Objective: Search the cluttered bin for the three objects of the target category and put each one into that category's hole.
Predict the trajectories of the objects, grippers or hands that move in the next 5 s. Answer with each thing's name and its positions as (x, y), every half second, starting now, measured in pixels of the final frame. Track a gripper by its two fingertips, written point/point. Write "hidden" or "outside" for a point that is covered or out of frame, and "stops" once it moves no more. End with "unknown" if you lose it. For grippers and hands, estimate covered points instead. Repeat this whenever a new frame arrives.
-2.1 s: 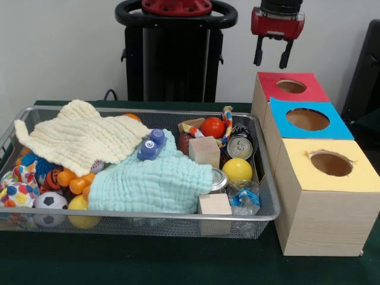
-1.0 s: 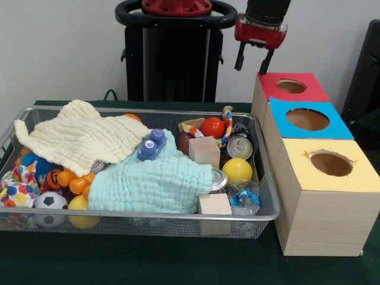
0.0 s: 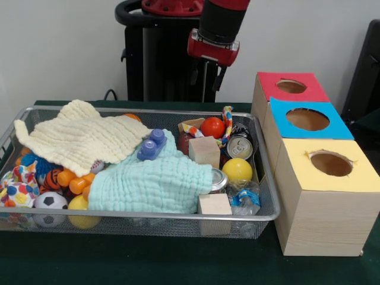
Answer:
crushed black soda can: (240, 142) (240, 142) (240, 143) (238, 153) (240, 153) stops
red ball: (213, 129) (213, 129) (213, 133) (213, 141) (217, 141) stops
gripper: (209, 88)/(191, 83) (212, 101)/(195, 96) (212, 116)/(194, 111) (215, 132)/(197, 128) (224, 140)/(206, 135) (231, 134)/(211, 129) (236, 126)/(216, 120) (241, 137)/(220, 132) (243, 158)/(220, 152) (244, 173)/(221, 167) (243, 179)/(221, 173)

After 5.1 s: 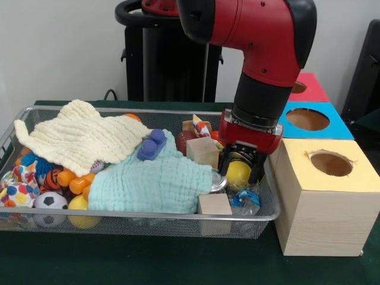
crushed clear plastic bottle with blue label: (244, 202) (244, 202) (244, 202) (244, 202) (245, 203) (246, 204) (246, 204) (245, 203) (245, 200) (246, 190) (253, 157)
gripper: (243, 180)/(221, 174) (244, 190)/(223, 185) (244, 192)/(223, 186) (245, 193)/(223, 186) (247, 194)/(226, 187) (249, 206)/(227, 199) (249, 208)/(226, 202) (238, 206)/(238, 206) (238, 206)/(238, 206) (239, 193)/(238, 193) (247, 159)/(247, 159)

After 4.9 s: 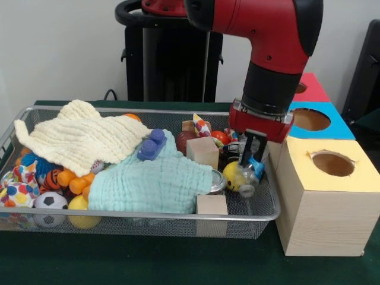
crushed clear plastic bottle with blue label: (251, 167) (264, 118) (292, 87) (325, 77) (325, 95) (323, 104) (321, 105) (311, 111) (307, 116) (307, 118) hidden
gripper: (244, 169)/(243, 169) (259, 121)/(259, 121) (284, 86)/(284, 86) (323, 71)/(323, 70) (317, 98)/(317, 98) (316, 103)/(316, 103) (315, 104)/(315, 104) (298, 116)/(298, 116) (292, 121)/(292, 121) (294, 128)/(288, 126) (304, 135)/(283, 129)

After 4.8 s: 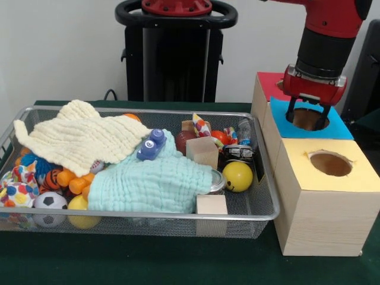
wooden sorting box with three colored lids: (312, 164) (311, 164) (313, 162) (314, 160) (313, 159) (315, 161) (313, 161) (314, 159) (315, 158) (318, 158) (321, 158)
gripper: (307, 133)/(286, 127) (303, 136)/(283, 130) (307, 128)/(286, 122) (309, 120)/(288, 115) (306, 121)/(285, 116) (300, 120)/(288, 116) (286, 117)/(286, 117) (287, 114)/(287, 114) (289, 113)/(289, 113) (289, 113)/(289, 113) (301, 111)/(301, 111)

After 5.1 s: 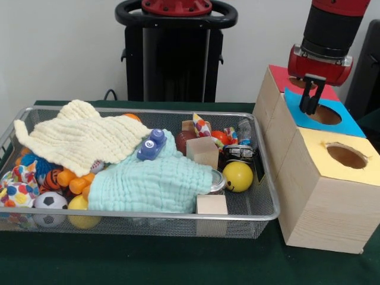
wooden sorting box with three colored lids: (322, 158) (318, 160) (313, 164) stops
gripper: (300, 112)/(300, 112) (293, 115)/(293, 115) (291, 123)/(291, 123) (299, 137)/(299, 137) (305, 104)/(305, 104) (305, 81)/(305, 81) (244, 75)/(244, 75) (231, 78)/(212, 70) (229, 81)/(208, 72) (224, 104)/(204, 96) (238, 117)/(219, 109)

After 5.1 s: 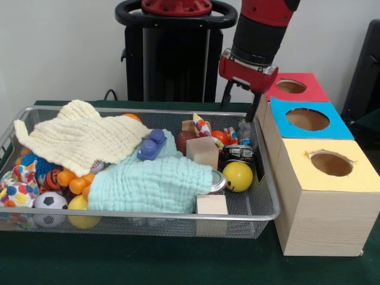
gripper: (238, 117)/(219, 109) (246, 117)/(229, 108) (235, 124)/(220, 115) (229, 131)/(213, 122) (237, 135)/(221, 126) (238, 136)/(222, 127) (237, 144)/(222, 135) (239, 147)/(226, 137) (244, 139)/(234, 128) (240, 139)/(232, 127) (237, 140)/(230, 128)

